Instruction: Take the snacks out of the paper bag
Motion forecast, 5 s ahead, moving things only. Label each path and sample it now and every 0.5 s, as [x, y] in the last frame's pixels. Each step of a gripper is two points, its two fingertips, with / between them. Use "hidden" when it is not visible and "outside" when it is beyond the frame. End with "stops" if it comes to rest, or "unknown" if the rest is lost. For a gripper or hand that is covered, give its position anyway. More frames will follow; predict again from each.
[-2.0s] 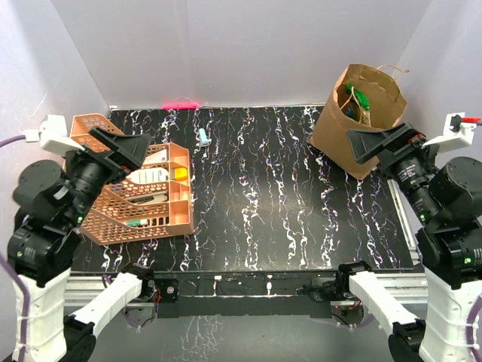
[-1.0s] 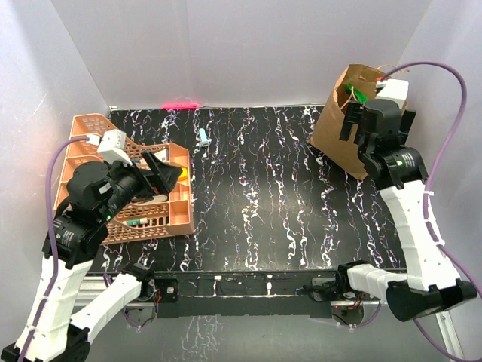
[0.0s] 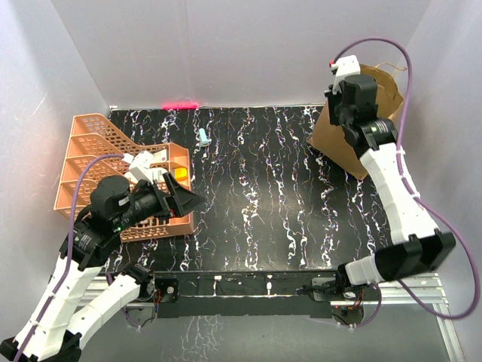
brown paper bag: [357, 122] [339, 139] [316, 156] [288, 174] [284, 177] [282, 178] [282, 178] [282, 176] [262, 170] [238, 136] [232, 136]
green snack bag: hidden hidden hidden [292, 158] [288, 166] [287, 169] [287, 169] [284, 164] [268, 158] [246, 124] [244, 122]
dark blue crisp packet: hidden hidden hidden [270, 183] [264, 180] [262, 179] [262, 179] [261, 171] hidden [224, 119] [220, 125]
small blue and red snack packet: hidden hidden hidden hidden hidden [303, 174] [303, 174] [303, 174] hidden [254, 140] hidden
robot's left gripper: [188, 200]/[205, 197] [196, 186]/[212, 183] [204, 183]/[211, 175] [206, 178]/[212, 169] [211, 170]/[220, 161] [230, 163]/[239, 156] [250, 162]/[251, 161] [245, 141]/[245, 141] [230, 101]/[230, 101] [228, 77]/[228, 77] [234, 104]/[234, 104]
robot's right gripper: [334, 107]/[337, 107] [294, 145]/[295, 145] [229, 184]/[230, 183] [206, 168]/[207, 167] [233, 162]/[255, 155] [287, 168]/[313, 166] [314, 170]/[339, 174] [317, 176]/[344, 181] [294, 184]/[321, 186] [286, 194]/[311, 196] [285, 197]/[310, 200]

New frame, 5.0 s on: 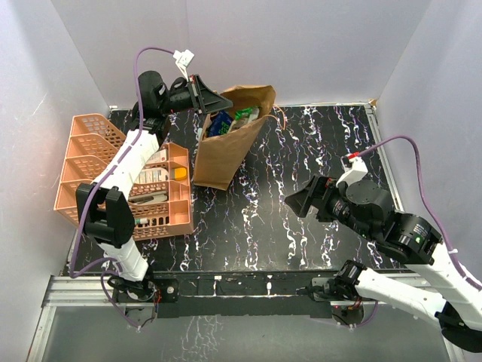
brown paper bag: [232, 136] [240, 148] [240, 150] [239, 149] [236, 144] [236, 155] [240, 187] [241, 189] stops
green snack bag: [244, 122] [259, 138] [259, 138] [258, 138] [254, 141] [240, 163] [241, 197] [243, 201] [243, 201] [241, 200] [238, 199]
dark blue crisp packet: [220, 125] [249, 137] [251, 138] [251, 138] [247, 136] [237, 145] [242, 183] [242, 186] [242, 187] hidden hidden
robot's left gripper: [234, 104]/[234, 104] [241, 106]/[241, 106] [240, 111]/[240, 111] [240, 108]/[240, 108] [250, 77]/[250, 77] [253, 107]/[253, 107] [253, 138]/[253, 138] [251, 141]/[251, 141] [250, 142]/[250, 142] [249, 147]/[249, 147] [249, 148]/[249, 148]
robot's right gripper: [285, 198]/[310, 200] [290, 168]/[321, 171] [291, 153]/[318, 138] [288, 141]/[295, 135] [274, 163]/[275, 162] [248, 224]/[249, 223] [254, 235]/[270, 222] [260, 227]/[275, 201] [251, 229]/[251, 202] [246, 218]/[246, 200] [245, 207]/[245, 205]

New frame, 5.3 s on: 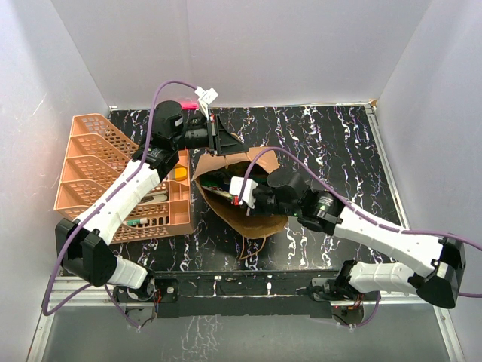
green snack bag: [236, 198] [256, 205] [283, 207] [315, 201] [336, 198] [337, 200] [353, 200] [316, 184] [295, 132] [303, 132] [316, 170]
dark blue crisp packet: hidden [244, 190] [244, 191] [245, 191] [248, 192] [248, 194] [248, 193] [248, 193] [248, 195] [248, 199] [248, 204]
robot's left gripper: [248, 148]/[248, 148] [248, 148]/[248, 148] [248, 148]/[248, 148] [246, 150]/[246, 150] [246, 149]/[246, 149] [245, 149]/[245, 149] [245, 152]/[245, 152] [241, 145]/[241, 145] [250, 164]/[250, 164] [251, 171]/[251, 171] [250, 172]/[250, 172]
robot's right gripper: [241, 203]/[241, 201] [249, 189]/[249, 187] [288, 194]/[289, 192] [329, 178]/[330, 177] [362, 173]/[364, 172] [348, 178]/[350, 178] [372, 175]/[374, 175] [313, 148]/[315, 148] [304, 88]/[305, 89] [334, 158]/[335, 160] [351, 166]/[366, 188]

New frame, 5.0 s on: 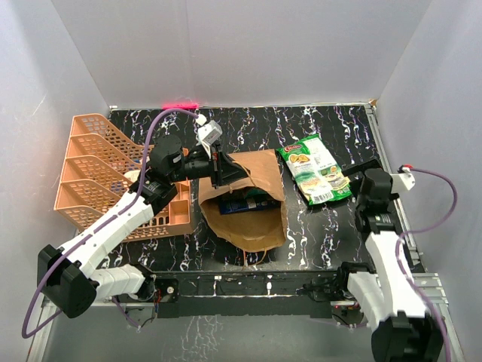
dark blue crisp packet: [248, 204] [248, 204] [248, 204] [248, 204] [248, 204] [248, 204] hidden hidden [242, 209] [257, 223] [282, 200]
robot's right gripper: [351, 166]/[365, 188] [316, 175]/[338, 180] [287, 214]/[302, 194] [263, 215]/[274, 191] [238, 247]/[244, 215] [240, 229]/[239, 210] [238, 215]/[237, 199] [235, 213]/[234, 206] [235, 206]/[235, 205] [251, 222]/[252, 221] [289, 177]/[290, 175]

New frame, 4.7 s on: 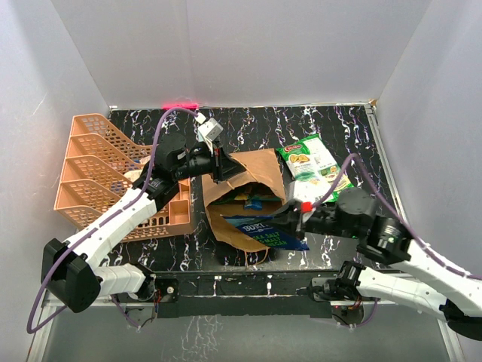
dark blue crisp packet: [266, 232] [293, 179] [325, 133] [326, 156] [318, 170] [315, 174] stops
robot's right gripper: [261, 220]/[261, 218] [301, 146]/[302, 145] [328, 128]/[330, 128] [340, 146]/[341, 146] [307, 162]/[308, 162] [292, 159]/[320, 153] [284, 187]/[309, 181] [259, 219]/[275, 200] [232, 250]/[239, 217] [234, 221]/[234, 209] [234, 192]/[234, 185]

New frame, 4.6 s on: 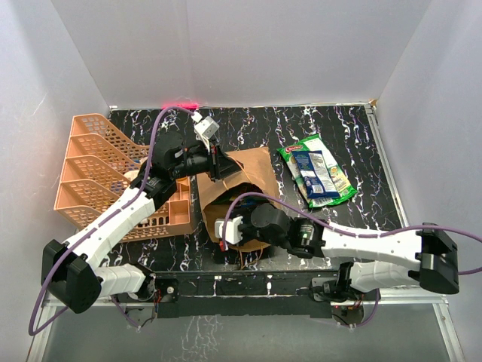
brown paper bag: [240, 199] [239, 197] [238, 195] [237, 193] [236, 190] [235, 191] [233, 192] stops
small blue and red snack packet: [249, 202] hidden hidden hidden hidden hidden hidden hidden hidden hidden [211, 214]
robot's right gripper: [234, 220]/[234, 208] [234, 192]/[234, 185] [234, 188]/[233, 182] [229, 180]/[228, 174] [230, 183]/[230, 181] [236, 194]/[236, 191] [228, 195]/[229, 191] [230, 180]/[231, 175] [237, 174]/[239, 162] [237, 173]/[237, 172] [237, 200]/[237, 198]

